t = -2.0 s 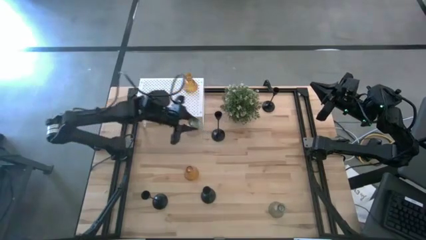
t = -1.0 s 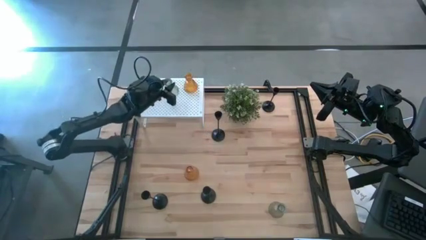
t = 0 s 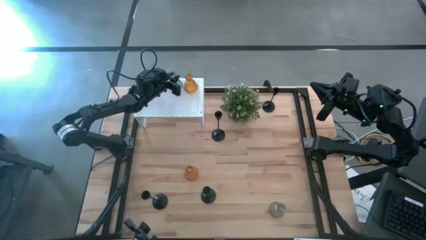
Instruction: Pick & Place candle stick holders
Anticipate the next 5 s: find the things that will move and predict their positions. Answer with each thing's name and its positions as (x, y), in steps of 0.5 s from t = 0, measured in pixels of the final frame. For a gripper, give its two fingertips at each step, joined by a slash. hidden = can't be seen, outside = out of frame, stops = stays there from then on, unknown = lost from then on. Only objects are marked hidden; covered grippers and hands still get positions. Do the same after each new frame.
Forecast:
robot's left gripper: (174, 73)/(179, 76) (176, 73)/(181, 76) (175, 74)/(180, 76) (174, 77)/(181, 81) (173, 76)/(182, 80) (171, 73)/(181, 79) (166, 69)/(177, 75) (168, 93)/(168, 106) (168, 120)/(162, 132) (177, 150)/(170, 162) (179, 157)/(172, 168)

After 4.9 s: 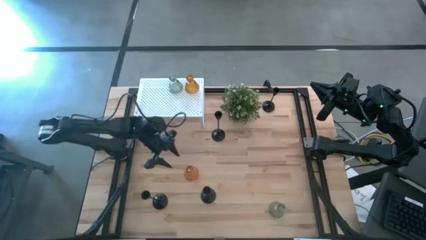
amber glass candle holder: (192, 173) (192, 173) (192, 173) (192, 173) (192, 173) (192, 173) (189, 161) (181, 137) (173, 115) (168, 104) (163, 94)
robot's left gripper: (178, 156)/(172, 167) (183, 164)/(176, 174) (190, 166)/(183, 176) (196, 167)/(189, 178) (198, 170)/(191, 179) (196, 172)/(193, 177) (199, 161)/(197, 167) (183, 123)/(185, 129) (170, 105)/(174, 109) (155, 91)/(160, 93) (156, 83)/(161, 85)

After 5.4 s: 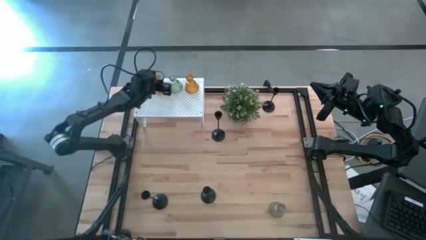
robot's left gripper: (157, 79)/(163, 80) (161, 79)/(166, 80) (161, 79)/(166, 80) (162, 79)/(168, 81) (162, 79)/(168, 81) (161, 79)/(169, 82) (160, 76)/(168, 79) (159, 68)/(167, 71) (138, 39)/(146, 43) (131, 60)/(129, 72) (152, 79)/(147, 89)
robot's right gripper: (310, 84)/(310, 84) (310, 84)/(310, 84) (310, 84)/(310, 84) (310, 84)/(310, 84) (310, 84)/(310, 84) (310, 84)/(310, 84) (310, 84)/(310, 84) (310, 84)/(310, 84) (310, 84)/(310, 84) (313, 78)/(313, 78) (276, 101)/(276, 101)

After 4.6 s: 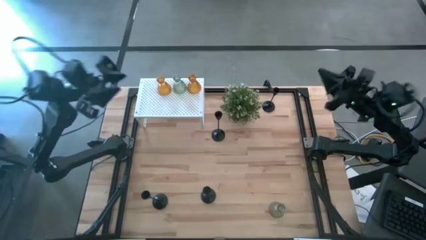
green glass candle holder: (277, 209) (277, 209) (277, 209) (277, 209) (277, 209) (277, 209) hidden (274, 206) (263, 186) (250, 160) (237, 143)
robot's left gripper: (138, 69)/(133, 80) (155, 80)/(150, 88) (165, 79)/(161, 87) (169, 78)/(166, 87) (169, 78)/(166, 87) (171, 78)/(168, 86) (171, 78)/(168, 86) (171, 78)/(168, 87) (171, 77)/(168, 87) (177, 83)/(174, 94) (194, 100)/(189, 109)
robot's right gripper: (317, 70)/(317, 70) (270, 112)/(270, 112) (276, 144)/(276, 144) (288, 173)/(288, 173) (284, 200)/(284, 200) (283, 207)/(286, 206) (283, 212)/(287, 209) (283, 209)/(284, 209) (270, 184)/(271, 184) (256, 148)/(257, 148) (244, 140)/(245, 140)

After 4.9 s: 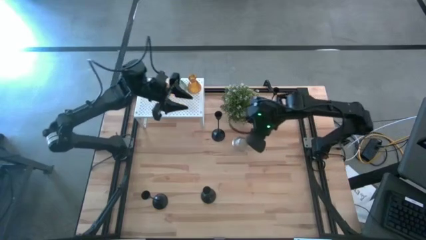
green glass candle holder: (241, 143) (224, 142) (218, 137) (219, 139) (217, 138) (216, 138) (216, 138) (216, 138) (205, 122) (179, 100) (160, 92)
robot's left gripper: (191, 97)/(186, 107) (202, 117)/(197, 127) (215, 124)/(211, 133) (223, 130)/(219, 139) (227, 131)/(222, 139) (226, 134)/(222, 142) (226, 135)/(223, 140) (226, 135)/(223, 140) (217, 119)/(216, 124) (181, 90)/(183, 95) (155, 81)/(160, 85)
robot's right gripper: (248, 139)/(249, 139) (231, 136)/(231, 136) (226, 132)/(226, 131) (226, 133)/(226, 133) (226, 134)/(226, 133) (223, 133)/(223, 133) (223, 133)/(223, 133) (224, 135)/(224, 130) (244, 121)/(246, 113) (259, 123)/(264, 116) (265, 132)/(270, 128)

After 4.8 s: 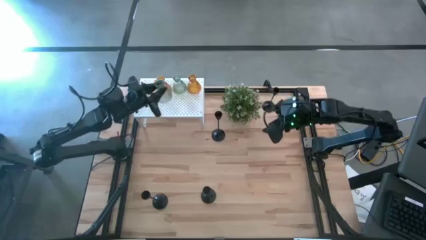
green glass candle holder: (162, 91) (157, 93) (152, 95) (149, 96) (150, 93) (150, 90) (151, 89) (151, 87) stops
robot's left gripper: (162, 83)/(166, 87) (153, 85)/(157, 87) (151, 90)/(154, 93) (148, 88)/(151, 91) (149, 86)/(152, 89) (150, 83)/(154, 86) (151, 82)/(155, 84) (150, 79)/(154, 81) (148, 79)/(153, 80) stops
robot's right gripper: (263, 130)/(268, 125) (266, 134)/(270, 132) stops

